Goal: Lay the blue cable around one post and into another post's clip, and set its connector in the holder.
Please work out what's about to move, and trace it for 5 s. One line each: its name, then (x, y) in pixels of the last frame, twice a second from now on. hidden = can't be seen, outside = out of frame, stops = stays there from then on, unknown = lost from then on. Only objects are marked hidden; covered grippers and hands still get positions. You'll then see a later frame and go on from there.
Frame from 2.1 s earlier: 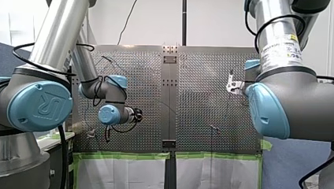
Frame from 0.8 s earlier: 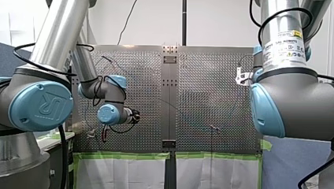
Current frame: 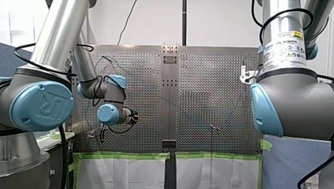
robot's right gripper: (257, 79) (255, 80) (253, 81) (252, 79) (252, 79) stops

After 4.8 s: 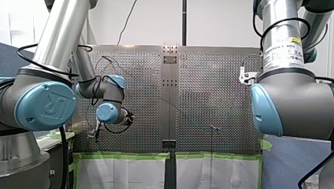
robot's right gripper: (249, 80) (249, 79) (249, 79) (249, 80) (249, 80) (250, 80) (252, 80) (255, 80) (263, 82) (258, 73) (246, 67)

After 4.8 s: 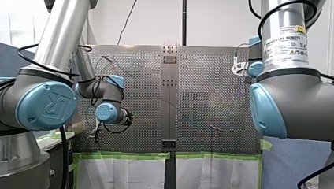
robot's left gripper: (130, 119) (134, 112) (137, 104) (136, 105) (135, 106) (134, 106) (132, 107) (126, 109) stops
robot's right gripper: (251, 68) (239, 80) (228, 89) (216, 95) (205, 99) (193, 104) (178, 105) stops

